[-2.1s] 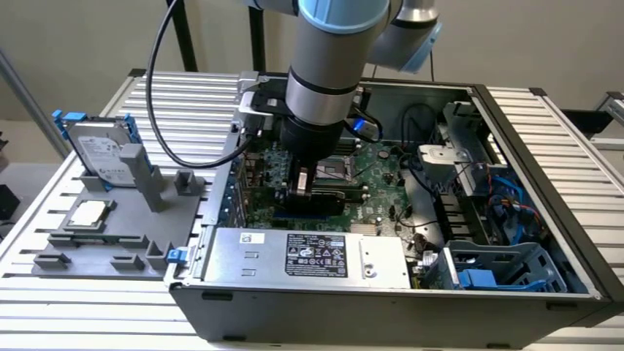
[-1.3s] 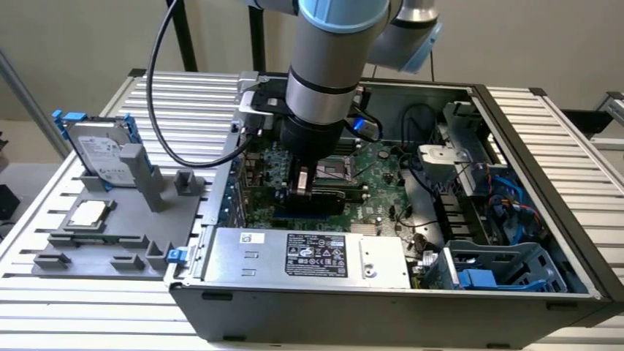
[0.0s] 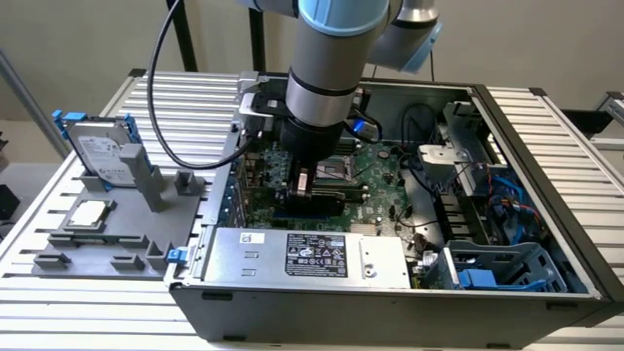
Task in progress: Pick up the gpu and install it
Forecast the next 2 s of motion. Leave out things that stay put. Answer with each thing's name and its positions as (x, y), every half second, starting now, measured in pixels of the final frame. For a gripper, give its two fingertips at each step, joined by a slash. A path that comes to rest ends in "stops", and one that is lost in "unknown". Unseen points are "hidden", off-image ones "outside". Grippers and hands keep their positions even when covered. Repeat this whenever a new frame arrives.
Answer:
gripper: (294, 201)/(294, 201) (294, 202)/(294, 202) (294, 202)/(294, 202) (298, 173)/(293, 216) (298, 163)/(294, 207)

